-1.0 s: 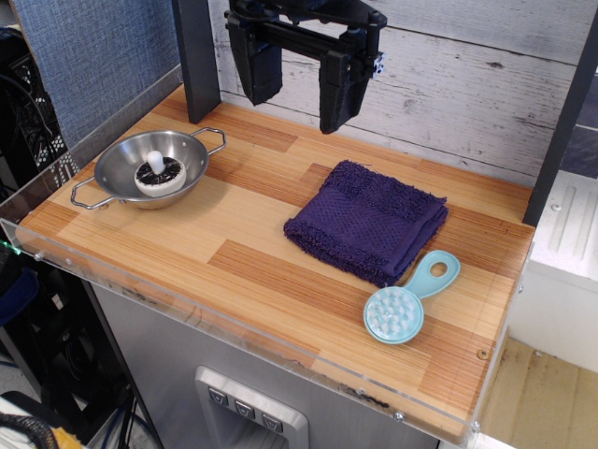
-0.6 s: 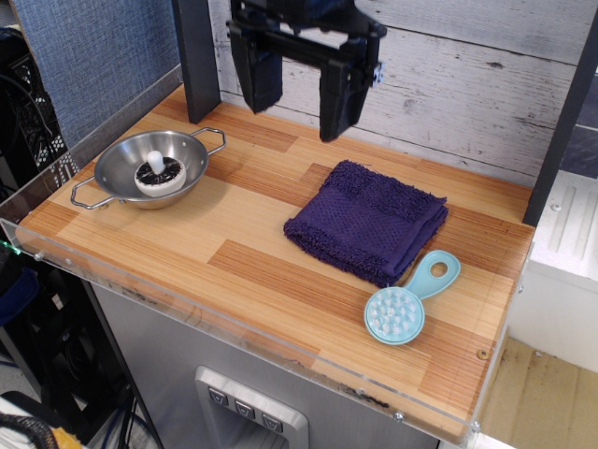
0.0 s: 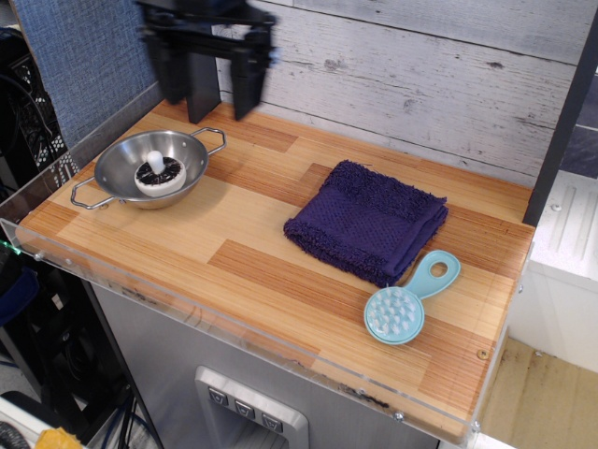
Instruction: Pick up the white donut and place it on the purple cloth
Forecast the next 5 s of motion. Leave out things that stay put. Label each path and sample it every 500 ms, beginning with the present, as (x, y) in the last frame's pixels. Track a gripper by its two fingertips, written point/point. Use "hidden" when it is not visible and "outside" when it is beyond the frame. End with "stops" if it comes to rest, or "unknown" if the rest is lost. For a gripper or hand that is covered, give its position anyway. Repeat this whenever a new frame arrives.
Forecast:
white and black toy mushroom: (160, 175) (160, 175) (160, 175) (154, 168) (149, 168) (178, 94) (294, 85) (402, 176) (389, 171) (372, 198) (368, 208)
black robot gripper: (177, 101)/(241, 118) (120, 120)/(177, 135) (124, 153)/(178, 171) (124, 169)/(177, 186) (121, 174)/(172, 187) (154, 104)/(206, 116) (268, 94)/(320, 119) (370, 182)/(427, 212) (358, 177)/(414, 204) (341, 200)/(392, 230) (335, 206)/(391, 239)

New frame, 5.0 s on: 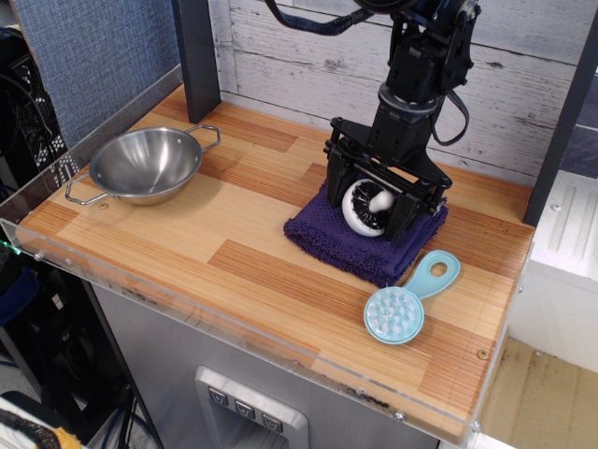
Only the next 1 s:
black robot gripper: (335, 206)/(391, 239) (315, 167)/(377, 197) (292, 111)/(362, 134)

